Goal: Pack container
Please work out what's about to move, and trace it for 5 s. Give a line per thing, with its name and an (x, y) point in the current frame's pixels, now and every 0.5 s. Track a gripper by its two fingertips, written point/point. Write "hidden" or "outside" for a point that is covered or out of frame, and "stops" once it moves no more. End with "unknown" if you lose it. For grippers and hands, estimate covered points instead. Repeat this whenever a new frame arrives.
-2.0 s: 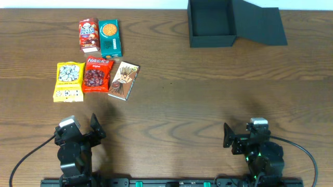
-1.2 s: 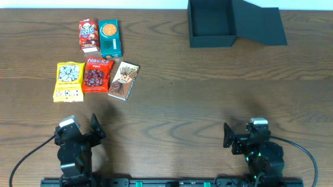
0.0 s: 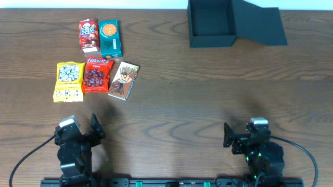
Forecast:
dark box with hinged lid: (234, 24) (234, 24) (234, 24) (234, 24) (234, 24) (234, 25) (228, 28) (203, 37) (195, 62) (186, 63) (180, 60)
robot's right gripper: (226, 124)/(251, 123) (224, 114)/(234, 120) (228, 85)/(237, 98) (226, 34)/(233, 55) (226, 23)/(229, 43) (227, 36)/(228, 45) (225, 43)/(225, 46) (209, 54)/(210, 57) (220, 74)/(222, 74) (207, 64)/(209, 63) (193, 58)/(196, 58)

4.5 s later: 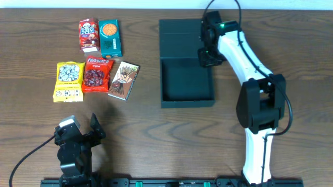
dark box with hinged lid: (186, 63) (180, 60) (175, 57) (170, 55) stops
robot's left gripper: (69, 124)/(94, 114) (69, 124)/(94, 114) (69, 124)/(94, 114) (69, 124)/(94, 114) (69, 124)/(94, 114) (69, 124)/(94, 114) (69, 124)/(94, 114) (69, 124)/(94, 114) (86, 120)/(105, 111) (100, 109)/(110, 104) (96, 89)/(111, 78)
robot's right gripper: (207, 64)/(209, 63) (193, 58)/(196, 58) (195, 57)/(195, 57) (194, 54)/(194, 54) (194, 53)/(194, 53) (194, 54)/(194, 54) (186, 55)/(204, 55) (198, 6)/(226, 5) (196, 15)/(223, 12) (193, 23)/(218, 21) (219, 2)/(246, 3)

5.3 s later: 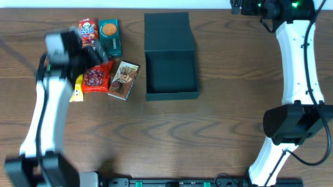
teal cookie box: (110, 38) (110, 38) (110, 38) (110, 38) (110, 38) (111, 38) (112, 30) (122, 27) (148, 44) (174, 61) (179, 67)
robot's left gripper: (87, 57)/(108, 46) (92, 37)/(114, 33) (97, 39)/(119, 37) (101, 38)/(123, 38) (99, 38)/(121, 36) (102, 43)/(123, 41) (104, 33)/(120, 32) (128, 31)/(143, 30) (171, 59)/(186, 60) (172, 67)/(186, 68) (173, 72)/(187, 72)
robot's right gripper: (231, 1)/(258, 1) (235, 3)/(262, 4) (235, 4)/(262, 5) (235, 4)/(262, 5) (235, 4)/(262, 5) (235, 3)/(262, 4) (236, 3)/(263, 4) outside outside/(272, 2) stops

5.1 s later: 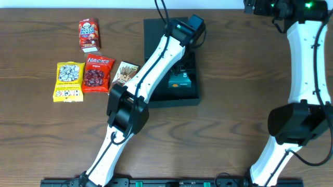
teal cookie box: (180, 68) (181, 73) (179, 75) (176, 75) (169, 67) (162, 68) (158, 70) (161, 76) (163, 79) (163, 81) (163, 82)
robot's left gripper: (172, 71)/(187, 71) (173, 76)/(188, 76) (173, 77)/(188, 78) (166, 79)/(180, 79) (158, 63)/(174, 64) (138, 78)/(154, 77) (151, 74)/(165, 73) (155, 79)/(169, 79) (154, 82)/(172, 81) (158, 72)/(173, 72) (163, 82)/(164, 82)
robot's right gripper: outside/(272, 2) outside/(272, 2) (244, 2)/(271, 5) (249, 2)/(276, 5) (252, 3)/(278, 7) (244, 4)/(271, 7) (236, 7)/(262, 9) stops

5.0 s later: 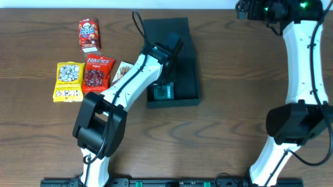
teal cookie box: (163, 82) (163, 82) (163, 82) (163, 82) (158, 82) stops
robot's left gripper: (163, 82)/(164, 82) (162, 89)/(163, 89) (168, 78)/(168, 78) (177, 89)/(177, 89) (171, 89)/(172, 89) (169, 79)/(170, 79) (124, 24)/(129, 22) (93, 47)/(102, 43) (103, 65)/(111, 62) (109, 74)/(112, 73) (94, 78)/(98, 76)
robot's right gripper: (236, 7)/(262, 8) (236, 7)/(262, 8) (236, 7)/(262, 8) (236, 6)/(262, 7) (236, 6)/(262, 7) (236, 6)/(262, 7) outside outside outside outside outside

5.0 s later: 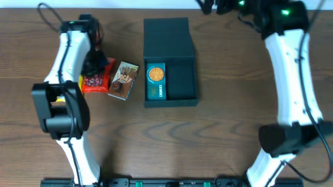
red Hacks candy bag: (97, 74) (97, 74) (97, 74) (98, 73) (113, 53) (157, 62) (179, 78) (183, 80) (180, 81) stops
robot's left gripper: (94, 78)/(98, 76) (80, 76)/(102, 68) (83, 80)/(105, 73) (95, 78)/(97, 77) (103, 55)/(106, 55) (158, 65)/(161, 64) (173, 85)/(175, 84) (180, 85)/(182, 84) (169, 88)/(187, 80) (133, 67)/(156, 58) (43, 72)/(69, 60)
robot's right gripper: outside (161, 35)/(180, 25) (160, 38)/(178, 26) (160, 37)/(179, 25) (184, 22)/(206, 14) (230, 13)/(253, 12) (222, 41)/(240, 36) (225, 41)/(243, 33) (225, 40)/(243, 31) (226, 31)/(244, 19) (225, 29)/(243, 17)

